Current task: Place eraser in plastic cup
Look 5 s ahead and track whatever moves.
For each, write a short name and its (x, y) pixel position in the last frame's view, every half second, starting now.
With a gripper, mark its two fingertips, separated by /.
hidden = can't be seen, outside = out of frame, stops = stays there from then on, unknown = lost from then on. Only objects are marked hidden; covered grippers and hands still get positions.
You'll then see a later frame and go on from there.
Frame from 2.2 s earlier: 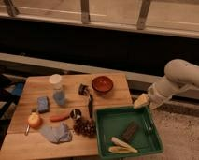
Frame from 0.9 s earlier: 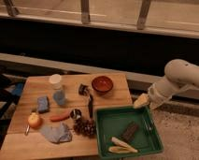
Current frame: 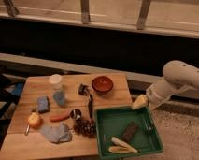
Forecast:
dark rectangular eraser: (130, 132) (130, 132) (130, 132) (130, 132) (130, 132) (130, 132) (130, 132) (131, 129) (130, 121) (126, 108) (116, 95)
robot's right gripper: (135, 107)/(151, 108) (130, 110)/(146, 111) (126, 115)/(143, 115) (127, 116)/(145, 117) (128, 117)/(145, 119) (130, 120)/(147, 123) (129, 124)/(146, 127) (133, 126)/(139, 127) (135, 117)/(136, 117) (134, 99)/(136, 99) (118, 84)/(119, 84)

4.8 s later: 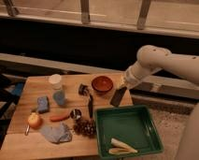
dark rectangular eraser: (118, 96) (113, 93) (113, 92) (102, 87) (86, 84) (75, 83) (72, 84) (64, 85) (60, 86) (56, 87) (58, 88)
robot's right gripper: (124, 87)/(125, 87) (118, 84)/(119, 84) (120, 82)/(121, 82) (107, 78)/(108, 78) (89, 74)/(90, 74) (75, 72)/(76, 72) (75, 74)/(76, 73) (64, 76)/(65, 75) (59, 76)/(60, 76) (57, 78)/(58, 77) (61, 78)/(61, 77)

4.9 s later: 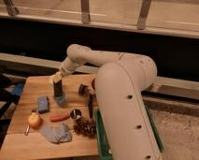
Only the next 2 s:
dark rectangular eraser: (58, 88) (59, 90) (59, 92) (59, 95) (58, 97)
robot's right gripper: (60, 78)/(61, 77) (61, 80)/(63, 79) (57, 86)/(66, 80) (55, 89)/(68, 81) (55, 89)/(68, 81)

